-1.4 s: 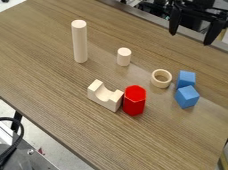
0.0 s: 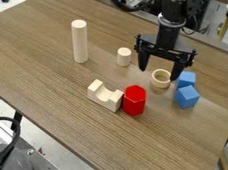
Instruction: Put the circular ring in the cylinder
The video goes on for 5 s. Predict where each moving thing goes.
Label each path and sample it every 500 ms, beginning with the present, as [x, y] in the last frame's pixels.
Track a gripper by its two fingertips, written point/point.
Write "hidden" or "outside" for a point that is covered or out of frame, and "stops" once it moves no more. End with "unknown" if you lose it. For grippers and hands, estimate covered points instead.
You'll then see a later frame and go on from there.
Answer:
wooden ring: [161, 78] [161, 78] [161, 78] [159, 75] [146, 62] [132, 49] [119, 37] [109, 24] [92, 18] [79, 16] [77, 18]
black robot gripper: [142, 71]/[172, 80] [142, 73]/[169, 84] [146, 77]/[171, 89] [145, 77]/[167, 88] [132, 66]/[155, 75] [118, 54]/[143, 62] [104, 42]/[130, 49] [95, 30]/[121, 36] [78, 24]/[104, 28] [66, 23]/[91, 26] [63, 24]/[88, 27]

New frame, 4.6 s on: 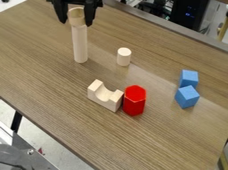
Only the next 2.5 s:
wooden ring: [77, 17] [77, 18] [76, 19] [78, 24] [81, 31] [83, 37]
black robot gripper: [64, 23]/[89, 26] [63, 24]/[88, 27] [63, 25]/[87, 29] [64, 28]/[89, 31] [66, 30]/[91, 34] [67, 33]/[94, 37]

